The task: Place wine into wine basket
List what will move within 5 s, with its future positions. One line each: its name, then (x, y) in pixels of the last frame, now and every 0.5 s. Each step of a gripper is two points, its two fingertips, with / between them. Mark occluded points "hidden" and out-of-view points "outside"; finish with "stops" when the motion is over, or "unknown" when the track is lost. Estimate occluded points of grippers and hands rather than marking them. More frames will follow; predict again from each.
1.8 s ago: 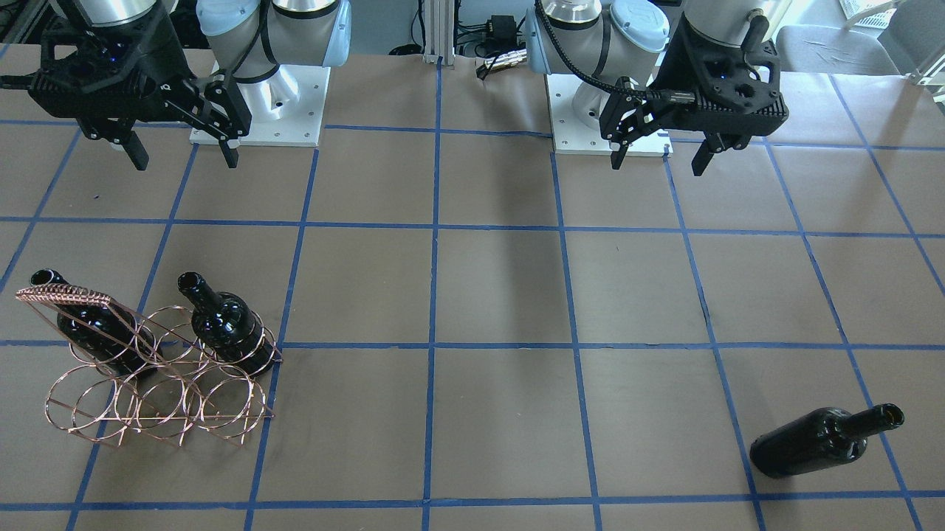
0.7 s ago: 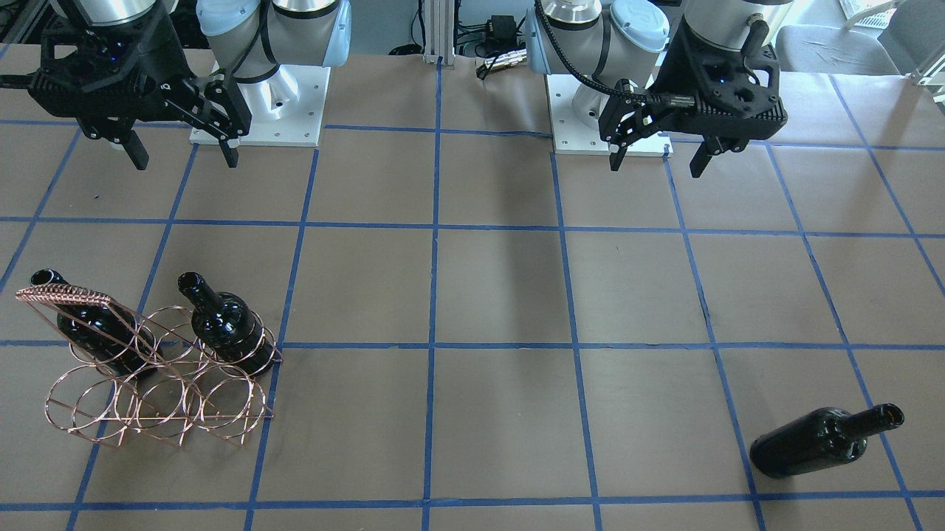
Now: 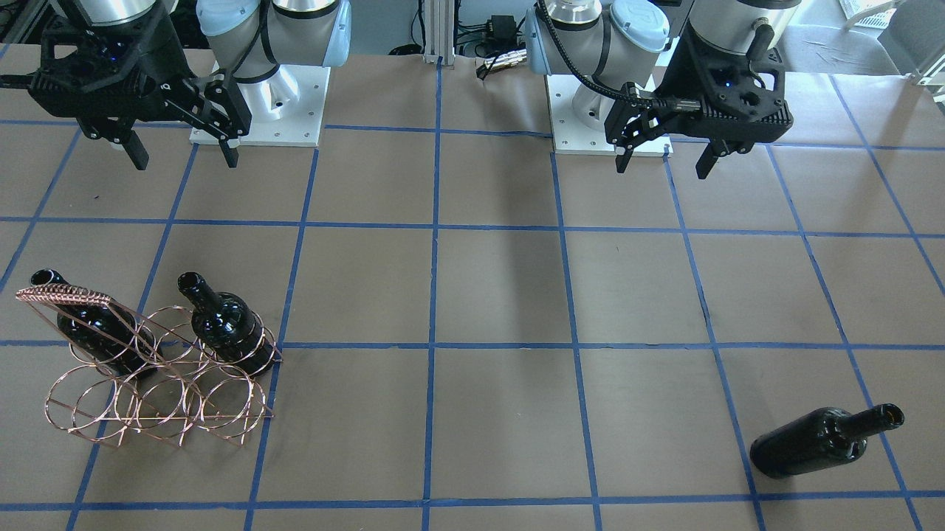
dark wine bottle: (821, 441) (821, 441) (821, 441) (821, 441) (821, 441) (821, 441) (821, 441) (821, 441) (821, 440) (816, 436) (753, 413)
robot's left gripper: (701, 170)/(626, 165) (776, 200)/(700, 195) (886, 259)/(806, 252) (913, 336)/(833, 325) (915, 386)/(840, 375) (907, 416)/(836, 404) (891, 422)/(836, 413) (892, 432)/(849, 425) (889, 434)/(849, 427) (872, 425)/(848, 421) (861, 418)/(835, 414)

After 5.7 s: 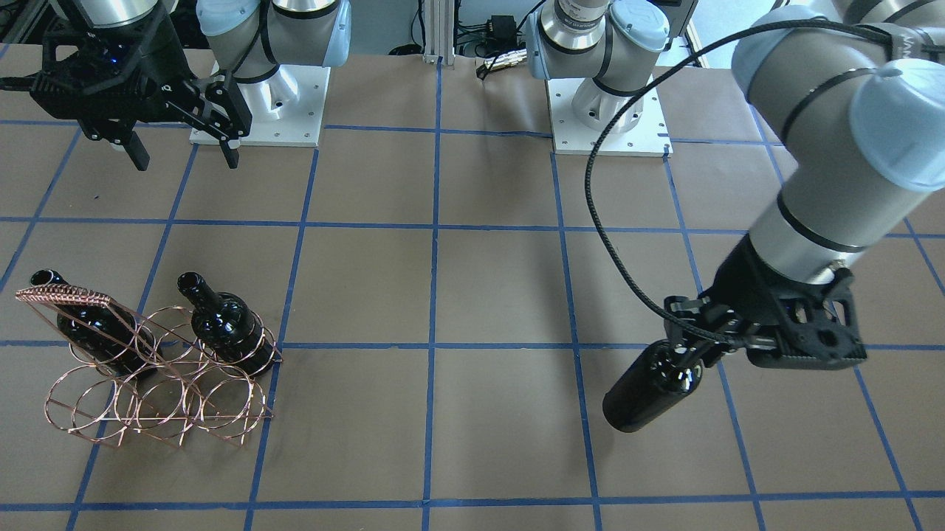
dark wine bottle: (660, 381) (584, 343) (509, 306) (469, 284) (467, 281) stops
robot's left gripper: (705, 357)/(679, 356) (580, 295)/(556, 293) (510, 262)/(488, 259) (494, 252)/(472, 248) (494, 249)/(473, 245) (494, 251)/(471, 247) (515, 229)/(454, 221) (589, 235)/(517, 229) (715, 233)/(637, 229) (778, 230)/(699, 230) (767, 219)/(690, 218)
robot's right gripper: (233, 158)/(149, 159) (234, 158)/(150, 159) (235, 158)/(152, 159) (235, 158)/(152, 159) (235, 158)/(152, 159) (235, 158)/(151, 159) (235, 158)/(151, 159) (233, 159)/(148, 159) (309, 174)/(226, 169) (451, 199)/(377, 190) (497, 219)/(432, 211)

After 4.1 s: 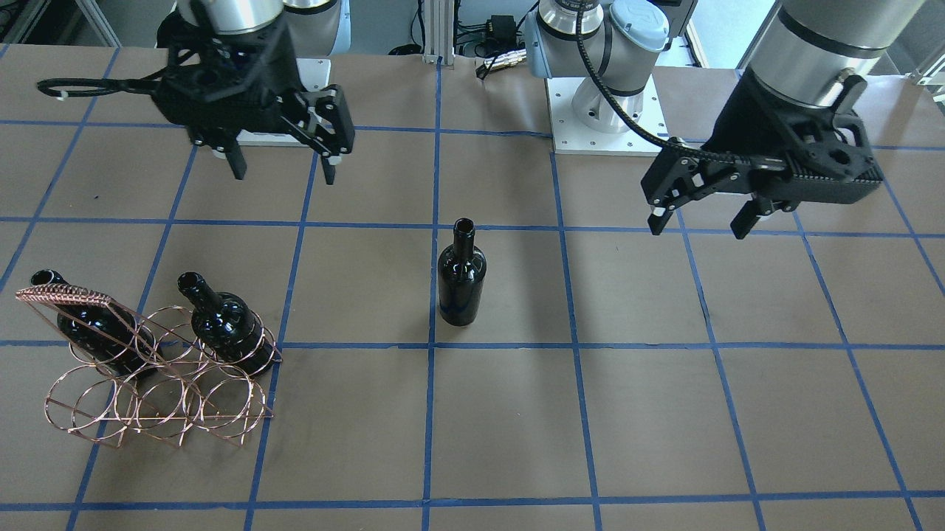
dark wine bottle: (462, 277) (462, 277) (462, 277) (462, 277) (462, 277) (392, 263) (305, 245) (219, 239) (139, 265) (112, 283) (119, 295)
robot's left gripper: (729, 233)/(651, 230) (777, 229)/(699, 229) (766, 218)/(690, 217) (757, 212)/(682, 211) (754, 211)/(679, 210) (751, 210)/(677, 208) (748, 207)/(674, 206) (725, 204)/(651, 200) (711, 202)/(637, 196) (689, 199)/(616, 196) (688, 198)/(615, 196)
robot's right gripper: (327, 176)/(245, 171) (460, 203)/(388, 193) (496, 220)/(432, 212) (488, 227)/(433, 220) (476, 231)/(443, 227) (464, 227)/(442, 224) (366, 207)/(342, 206) (197, 186)/(170, 189) (92, 205)/(59, 208) (85, 242)/(51, 246) (95, 255)/(63, 259)

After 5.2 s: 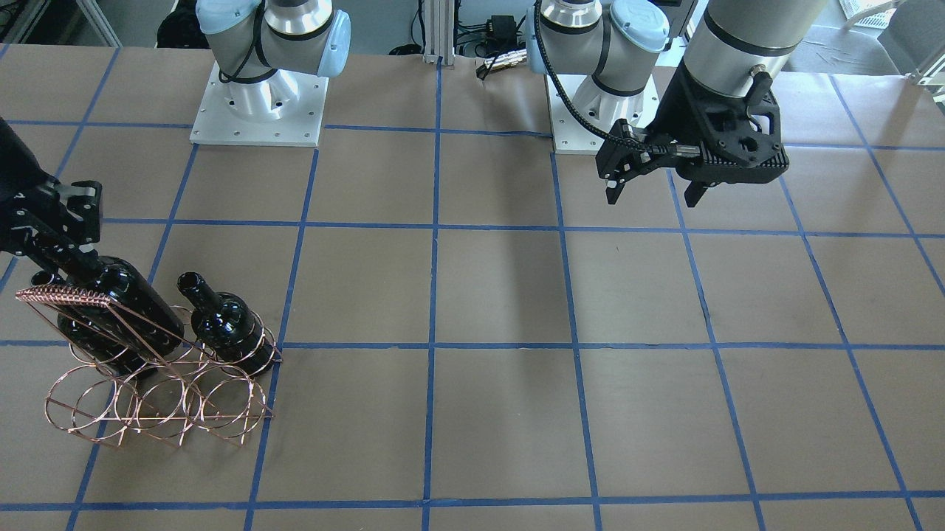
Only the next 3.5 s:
dark wine bottle: (121, 299) (133, 309) (144, 318) (154, 326) stops
robot's right gripper: (101, 264)/(69, 268) (119, 274)/(88, 279) (130, 280)/(102, 284) (133, 268)/(83, 276) (130, 194)/(33, 203) (197, 149)/(104, 149) (259, 158)/(173, 156) (263, 159)/(179, 157)

